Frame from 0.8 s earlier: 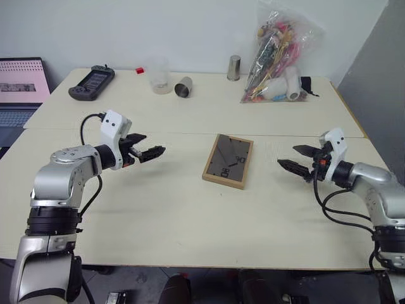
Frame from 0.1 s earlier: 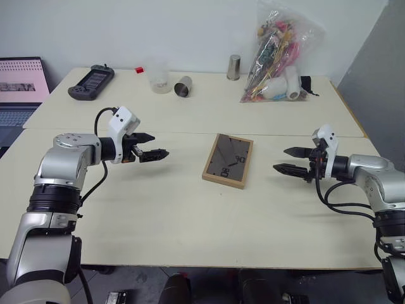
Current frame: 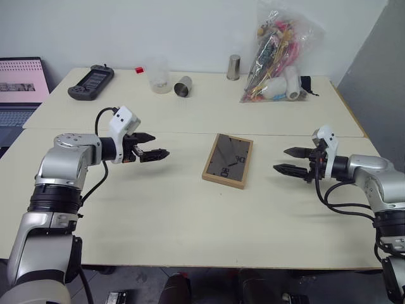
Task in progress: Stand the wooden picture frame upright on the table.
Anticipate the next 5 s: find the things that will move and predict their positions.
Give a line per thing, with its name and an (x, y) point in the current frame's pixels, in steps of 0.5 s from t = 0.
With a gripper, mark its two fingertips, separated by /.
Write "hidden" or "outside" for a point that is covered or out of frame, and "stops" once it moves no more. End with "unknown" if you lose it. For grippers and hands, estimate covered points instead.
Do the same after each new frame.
wooden picture frame: (228, 161) (228, 161) (228, 161) (223, 170) (220, 184) (220, 194) (220, 194) (217, 194) (210, 191) (209, 188) (214, 163)
left gripper: (170, 153)/(156, 138) (179, 148)/(176, 144) (203, 152)/(202, 150) (203, 163)/(202, 162) (198, 179)/(197, 177) (188, 192)/(187, 188) (187, 194)/(185, 193) (196, 199)/(192, 201) (205, 202)/(201, 205) (205, 202)/(202, 205) (206, 180)/(203, 184)
right gripper: (273, 166)/(283, 151) (266, 160)/(271, 154) (252, 158)/(254, 155) (245, 166)/(246, 164) (241, 175)/(242, 173) (247, 181)/(248, 180) (254, 187)/(256, 185) (245, 196)/(246, 194) (232, 201)/(233, 199) (230, 200)/(231, 198) (238, 165)/(241, 160)

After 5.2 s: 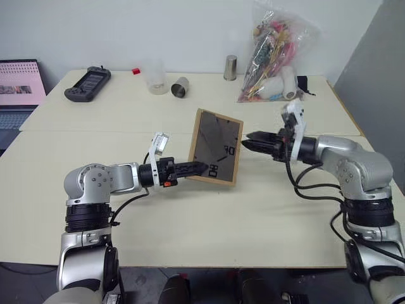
wooden picture frame: (216, 147) (216, 145) (218, 145) (221, 149) (223, 151) (226, 153) (230, 153) (232, 137) (224, 128) (219, 141) (220, 141)
left gripper: (208, 166)/(205, 170) (210, 165)/(207, 169) (212, 167)/(209, 170) (215, 169)/(212, 172) (217, 170)/(213, 173) (215, 169)/(212, 174) (201, 159)/(197, 169) (182, 150)/(174, 149) (187, 149)/(167, 134) (191, 157)/(172, 142) (194, 158)/(176, 143)
right gripper: (241, 142)/(246, 135) (215, 147)/(228, 131) (212, 152)/(226, 134) (250, 165)/(260, 146) (242, 141)/(249, 151) (238, 129)/(243, 150) (243, 132)/(248, 148) (242, 134)/(247, 145) (223, 153)/(232, 147) (223, 168)/(231, 160) (229, 177)/(235, 164)

